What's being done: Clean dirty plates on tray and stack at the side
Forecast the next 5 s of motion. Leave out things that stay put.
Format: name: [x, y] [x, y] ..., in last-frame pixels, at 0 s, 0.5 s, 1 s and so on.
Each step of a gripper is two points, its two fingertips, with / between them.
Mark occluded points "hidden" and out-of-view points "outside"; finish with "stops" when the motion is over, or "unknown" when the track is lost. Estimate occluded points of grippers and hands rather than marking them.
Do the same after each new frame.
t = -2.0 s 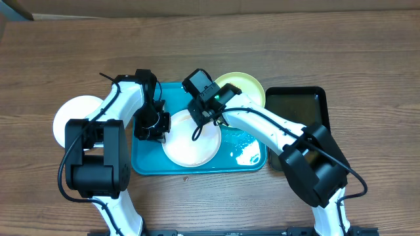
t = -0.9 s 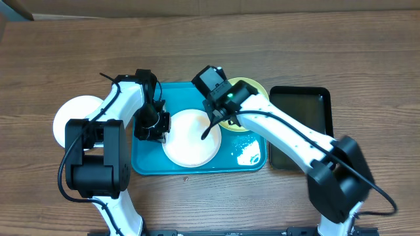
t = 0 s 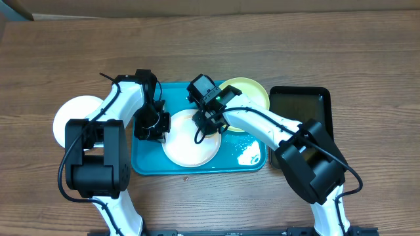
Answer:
pale pink plate: [191, 138] [191, 138] [190, 141] [187, 147] [184, 152] [182, 156] [180, 155] [178, 155] stops
yellow plate: [241, 105] [240, 105] [240, 105] [240, 105] [240, 104] [238, 105] [235, 107] [231, 109] stops
green and yellow sponge: [210, 129] [214, 132] [226, 133] [249, 130] [272, 128] [285, 127] [283, 130] [282, 132] [285, 123] [281, 124] [285, 120]
robot's left gripper: [163, 142]/[163, 142] [164, 142]/[164, 142] [163, 142]/[163, 142] [161, 151]/[161, 151] [160, 151]/[160, 151] [151, 163]/[151, 163] [147, 161]/[148, 161] stops
robot's right gripper: [210, 123]/[210, 123] [216, 138]/[216, 138] [241, 107]/[242, 107] [285, 117]/[285, 117] [283, 120]/[283, 120] [292, 128]/[292, 128] [292, 134]/[292, 134] [282, 134]/[282, 134] [291, 118]/[291, 118] [284, 129]/[284, 129] [288, 119]/[288, 120]

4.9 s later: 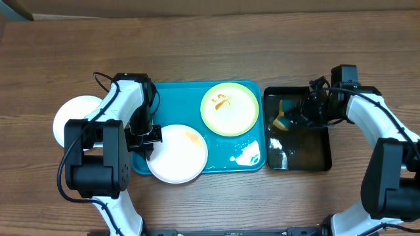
pale pink plate: [177, 154] [174, 145] [178, 145] [182, 146] [186, 150] [187, 149] [174, 140] [156, 118] [146, 90] [145, 81] [143, 71]
green and yellow sponge: [283, 116] [289, 134] stops
robot's left gripper: [147, 160]/[147, 160] [144, 149]/[144, 149] [127, 116]/[127, 116] [138, 138]/[138, 138] [156, 153]/[156, 153] [154, 149]/[154, 149] [153, 149]/[153, 149] [112, 115]/[112, 115] [130, 93]/[130, 93] [132, 89]/[132, 89] [127, 79]/[127, 79]
robot's right gripper: [287, 117]/[287, 117] [293, 136]/[293, 136] stops

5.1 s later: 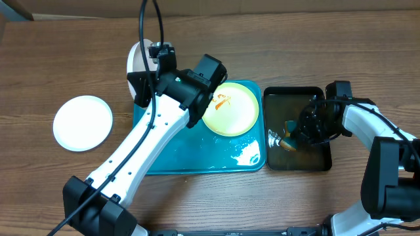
pale pink plate: [143, 69] [141, 79] [105, 110] [70, 109] [79, 119] [83, 123] stops
yellow plate: [230, 109] [230, 109] [230, 109] [230, 109] [230, 109] [230, 109] [230, 109] [230, 109] [230, 109] [222, 113] [207, 117]
robot's left gripper: [130, 77]/[130, 77] [131, 85]/[131, 85] [71, 121]/[71, 121] [39, 125]/[39, 125] [56, 137]/[56, 137] [62, 141]/[80, 121] [141, 101]/[165, 95] [182, 104]/[207, 106] [199, 121]/[216, 120] [200, 126]/[203, 126] [168, 115]/[172, 114]
robot's right gripper: [294, 138]/[294, 138] [294, 138]/[294, 138] [294, 138]/[294, 138] [294, 138]/[294, 138] [294, 139]/[294, 139] [294, 141]/[294, 141] [302, 133]/[302, 133] [292, 135]/[294, 136] stops

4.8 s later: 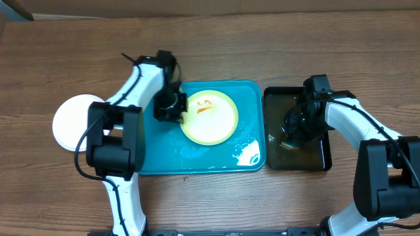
yellow plate: [209, 117] [204, 117] [201, 117] [203, 119] [204, 122] [205, 126] [204, 134] [203, 137] [207, 138] [209, 139] [211, 141]
green and yellow sponge: [291, 140] [291, 140] [291, 140] [291, 140] [291, 140] [290, 137] [287, 131] [287, 135] [260, 127] [221, 123] [218, 132]
robot's left gripper: [181, 122]/[181, 122] [167, 123]/[174, 121] [186, 134]/[195, 133] [183, 147]/[199, 140] [189, 145]/[198, 139] [182, 141]/[182, 141] [175, 143]/[175, 143] [175, 143]/[175, 143] [179, 141]/[179, 141] stops
robot's right gripper: [292, 137]/[294, 137] [292, 137]/[294, 137] [292, 138]/[295, 138] [292, 138]/[295, 138] [292, 138]/[295, 138] [293, 138]/[294, 138] [291, 121]/[291, 121] [287, 135]/[287, 135] [269, 114]/[269, 114] [220, 123]/[220, 123] [216, 132]/[216, 132]

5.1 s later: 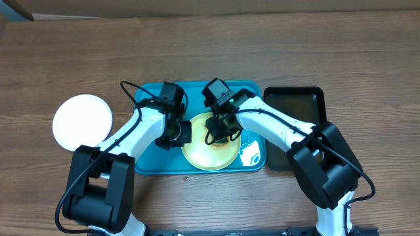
green and yellow sponge: [219, 134] [235, 144] [232, 141] [228, 132] [229, 129] [231, 139] [220, 126] [232, 128] [237, 128] [232, 133] [220, 137]
robot's right gripper: [222, 132]/[222, 132] [238, 142]/[239, 142] [220, 130]/[221, 129] [232, 127]/[232, 127] [227, 119]/[227, 119] [230, 139]/[230, 139] [223, 123]/[223, 123] [238, 124]/[238, 124] [239, 123]/[240, 123] [232, 132]/[232, 132] [222, 132]/[223, 131]

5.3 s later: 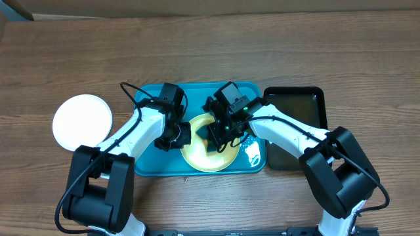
yellow plate: [210, 142] [211, 142] [208, 141] [195, 125] [175, 90] [181, 90] [165, 99] [131, 109] [96, 119] [83, 123] [83, 123]
green and yellow sponge: [207, 138] [221, 138] [236, 119] [271, 111] [286, 125] [289, 127] stops
robot's left gripper: [181, 145]/[181, 145] [183, 144]/[183, 144] [182, 145]/[182, 145] [167, 123]/[167, 123] [141, 90]/[141, 90] [170, 84]/[170, 84] [163, 93]/[163, 93] [86, 120]/[86, 120] [55, 136]/[55, 136] [57, 140]/[77, 115] [129, 117]/[161, 108]
robot's right gripper: [211, 142]/[212, 142] [232, 127]/[233, 127] [225, 141]/[225, 141] [294, 109]/[294, 109] [293, 126]/[293, 126] [293, 126]/[293, 126] [293, 126]/[293, 126] [293, 127]/[293, 127] [293, 128]/[293, 129] [292, 128]/[294, 129] [289, 119]/[295, 120]

